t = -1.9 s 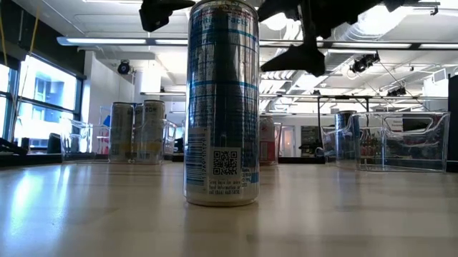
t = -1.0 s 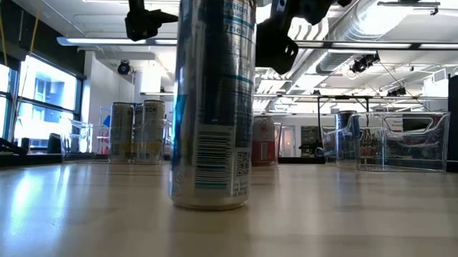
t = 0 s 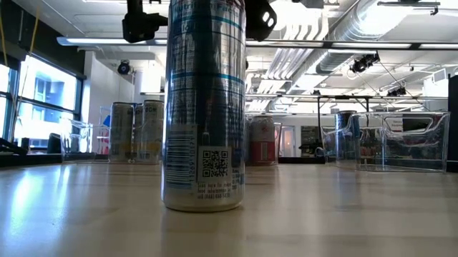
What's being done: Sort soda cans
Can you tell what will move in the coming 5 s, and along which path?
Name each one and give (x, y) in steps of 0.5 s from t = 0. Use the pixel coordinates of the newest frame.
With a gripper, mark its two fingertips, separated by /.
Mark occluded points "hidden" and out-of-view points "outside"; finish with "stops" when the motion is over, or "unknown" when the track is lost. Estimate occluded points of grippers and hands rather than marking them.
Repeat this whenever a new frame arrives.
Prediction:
slim blue and silver can: (205, 99) (198, 101) (238, 75) (346, 56) (391, 96) (384, 120) (371, 139) (358, 141) stops
slim blue and silver can: (346, 138) (346, 138) (346, 138) (346, 138) (346, 138) (346, 138) (346, 138) (333, 139) stops
clear plastic bin: (386, 141) (386, 141) (386, 141) (386, 141) (386, 141) (386, 141) (386, 141) (370, 142) stops
robot's left gripper: (176, 21)/outside (176, 21)/outside (177, 20)/outside outside outside outside outside outside outside outside outside
robot's right gripper: outside/(198, 38) (188, 75)/(187, 101) (209, 54)/(210, 68) (322, 44)/(332, 46) (369, 88)/(388, 86) (368, 112)/(386, 112) (358, 117)/(375, 117) (342, 125)/(364, 126) (335, 111)/(356, 113) (308, 67)/(326, 69) (295, 59)/(311, 64)

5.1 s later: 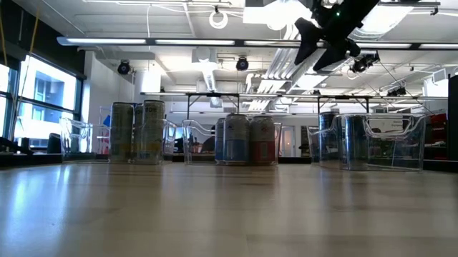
slim white and yellow can: hidden hidden hidden hidden hidden (36, 52) (100, 68) (124, 115) (127, 129) stops
robot's left gripper: outside outside outside outside outside (76, 6)/outside (105, 43)/(117, 42) (122, 97)/(133, 98) (127, 115)/(141, 115) (134, 86)/(150, 81) (165, 23)/(167, 11)
robot's right gripper: (295, 62)/(312, 68) (301, 76)/(318, 81) (308, 82)/(324, 85) (311, 84)/(327, 87) (311, 85)/(327, 87) (312, 85)/(327, 88) (311, 85)/(328, 88) (309, 83)/(327, 88) (307, 81)/(326, 88) (305, 70)/(322, 77) (325, 51)/(327, 52)

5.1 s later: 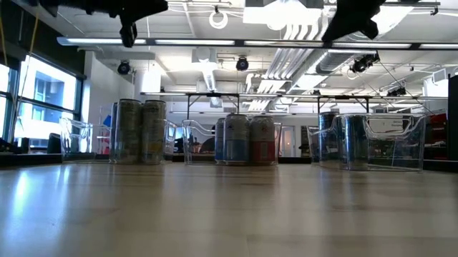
robot's left gripper: (167, 10)/(167, 7) (150, 38)/(150, 38) (150, 76)/(150, 76) (149, 82)/(149, 82) (149, 82)/(149, 82) (139, 75)/(139, 75) (122, 45)/(122, 45) (117, 38)/(117, 38) stops
robot's right gripper: (324, 44)/(324, 45) (318, 14)/(318, 14) (319, 12)/(319, 12) (340, 38)/(340, 38) (352, 65)/(352, 65) (353, 99)/(353, 99) (358, 56)/(358, 56) (358, 53)/(358, 53) (358, 64)/(358, 64) stops

